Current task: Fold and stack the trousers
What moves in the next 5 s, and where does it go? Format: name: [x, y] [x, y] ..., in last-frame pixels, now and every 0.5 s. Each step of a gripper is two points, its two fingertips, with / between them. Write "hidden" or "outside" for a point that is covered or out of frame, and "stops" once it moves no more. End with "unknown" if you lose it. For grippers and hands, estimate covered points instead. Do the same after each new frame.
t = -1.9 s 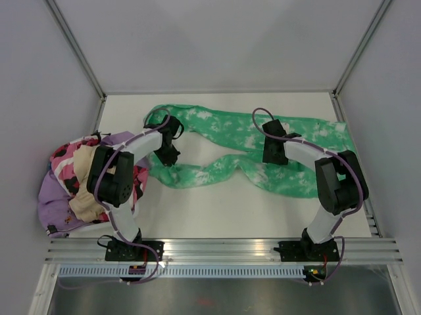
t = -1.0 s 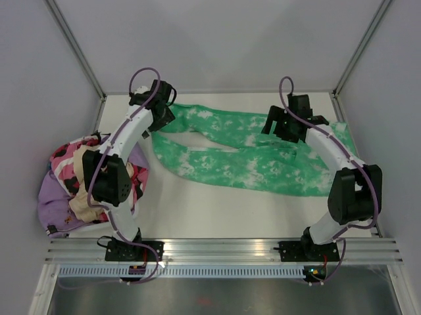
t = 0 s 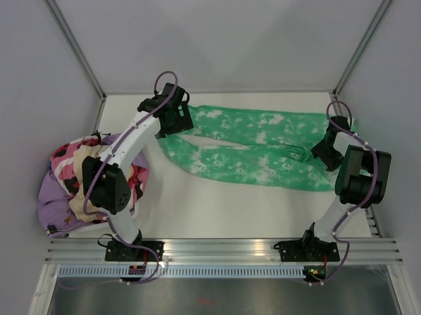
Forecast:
white basket of clothes: [91, 184] [91, 184] [91, 184] [91, 184] [91, 184] [91, 184] [91, 184] [91, 184] [91, 184] [89, 187] [85, 192]
robot's left gripper: [166, 136]/[187, 129] [163, 145]/[174, 136] [158, 135]/[158, 135] [150, 149]/[160, 135] [140, 135]/[153, 121] [146, 142]/[154, 129] [168, 143]/[173, 138] [160, 142]/[168, 132] [146, 150]/[155, 140] [142, 158]/[151, 148] [137, 158]/[145, 147]
robot's right gripper: [317, 158]/[328, 170] [297, 139]/[313, 149] [294, 128]/[310, 137] [289, 126]/[306, 135] [229, 114]/[247, 112] [229, 114]/[247, 114] [233, 120]/[252, 119] [237, 121]/[256, 119] [231, 129]/[248, 126] [205, 154]/[217, 146] [207, 152]/[216, 147]

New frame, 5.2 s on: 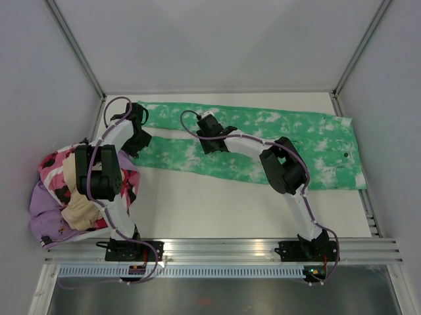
robot's left gripper: [136, 158]/[145, 147] [137, 153]/[145, 144] [180, 126]/[186, 123] [204, 149]/[204, 149] [196, 155]/[196, 155] [192, 156]/[193, 156] [158, 133]/[178, 128] [161, 192]/[161, 192] [145, 209]/[145, 209] [133, 211]/[133, 211] [139, 183]/[148, 170]
robot's right gripper: [208, 149]/[218, 145] [205, 148]/[217, 143] [205, 114]/[223, 112] [278, 151]/[297, 159] [279, 170]/[296, 179] [271, 165]/[289, 173] [255, 120]/[273, 125] [255, 129]/[273, 133] [258, 129]/[276, 133] [259, 128]/[278, 134] [268, 126]/[285, 135]

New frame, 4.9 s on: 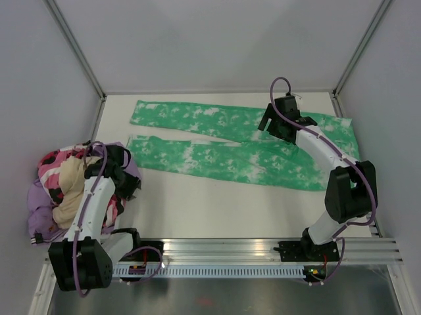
green tie-dye trousers: [259, 144] [259, 144] [259, 144] [259, 144] [259, 144] [259, 144] [259, 143] [258, 140] [256, 137] stops
robot's left gripper: [134, 196]/[139, 188] [172, 131]/[185, 120] [146, 142]/[152, 133] [150, 148]/[151, 147] [152, 137]/[152, 137] [169, 110]/[169, 110] [167, 111]/[167, 111] [161, 111]/[161, 111] [160, 105]/[160, 105] [144, 88]/[151, 72] [159, 154]/[165, 143]
robot's right gripper: [263, 127]/[281, 135] [280, 124]/[297, 135] [286, 131]/[302, 142] [294, 135]/[309, 149] [312, 133]/[322, 142] [312, 132]/[312, 132] [306, 122]/[306, 122] [298, 110]/[298, 110] [285, 102]/[286, 102] [287, 60]/[301, 67] [293, 89]/[307, 97]

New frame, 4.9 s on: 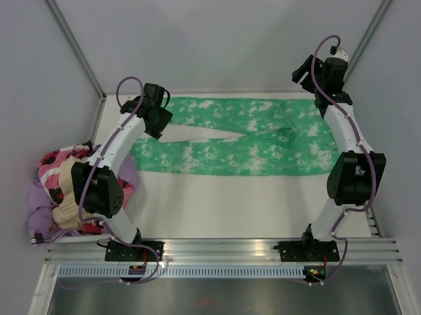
robot's left gripper: [161, 134]/[168, 121] [152, 170]/[159, 159] [143, 180]/[160, 168] [134, 208]/[146, 191] [130, 200]/[139, 179] [133, 172]/[134, 168] [119, 154]/[119, 154] [99, 187]/[99, 187] [96, 191]/[96, 191] [87, 190]/[88, 171] [62, 151]/[70, 127]
robot's right gripper: [294, 73]/[309, 82] [297, 91]/[312, 100] [296, 96]/[310, 106] [294, 99]/[307, 109] [291, 100]/[304, 110] [290, 100]/[302, 110] [289, 103]/[302, 113] [289, 105]/[301, 116] [290, 105]/[303, 116] [290, 107]/[302, 118] [287, 109]/[300, 120]

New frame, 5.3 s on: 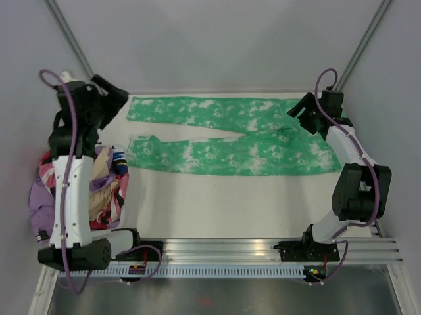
white basket of clothes: [79, 193] [79, 193] [78, 193] [77, 192] [74, 191] [75, 189] [76, 187] [77, 186] stops
robot's left gripper: [112, 111]/[127, 93] [166, 153]/[176, 137] [149, 184]/[153, 171] [144, 172]/[145, 162] [140, 177]/[141, 165] [141, 171]/[144, 161] [143, 164]/[143, 164] [142, 164]/[142, 164] stops
robot's right gripper: [288, 113]/[301, 124] [297, 119]/[309, 131] [296, 119]/[308, 132] [296, 119]/[308, 132] [294, 123]/[306, 135] [295, 123]/[307, 135] [300, 124]/[312, 137] [321, 144]/[331, 160] [338, 158]/[346, 175] [346, 161]/[357, 175] [348, 166]/[350, 168]

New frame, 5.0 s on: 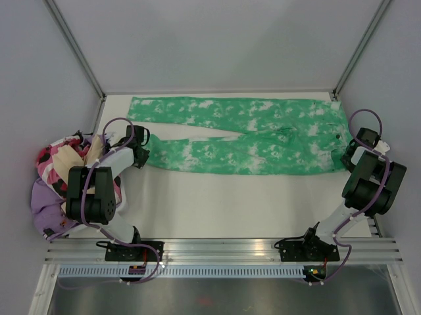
green tie-dye trousers: [256, 136] [255, 135] [253, 124] [254, 128] [254, 132] [252, 133] [252, 129] [251, 118] [251, 115] stops
white basket of clothes: [78, 185] [86, 179] [109, 171] [110, 171] [110, 171] [90, 183] [86, 181] stops
robot's left gripper: [141, 161]/[141, 161] [144, 149]/[144, 149] [135, 126]/[135, 126] [150, 122]/[150, 122] [161, 158]/[161, 158] [141, 181]/[141, 181] [137, 146]/[137, 146] [135, 106]/[135, 106] [131, 98]/[131, 98] [131, 101]/[131, 101] [125, 97]/[125, 97]
robot's right gripper: [347, 165]/[350, 169] [350, 165]/[350, 165] [356, 146]/[356, 146] [355, 142]/[355, 142] [356, 139]/[356, 139] [354, 138]/[354, 138] [352, 139]/[352, 139] [352, 120]/[352, 120] [344, 103]/[344, 103] [335, 97]/[335, 97] [331, 96]/[331, 96]

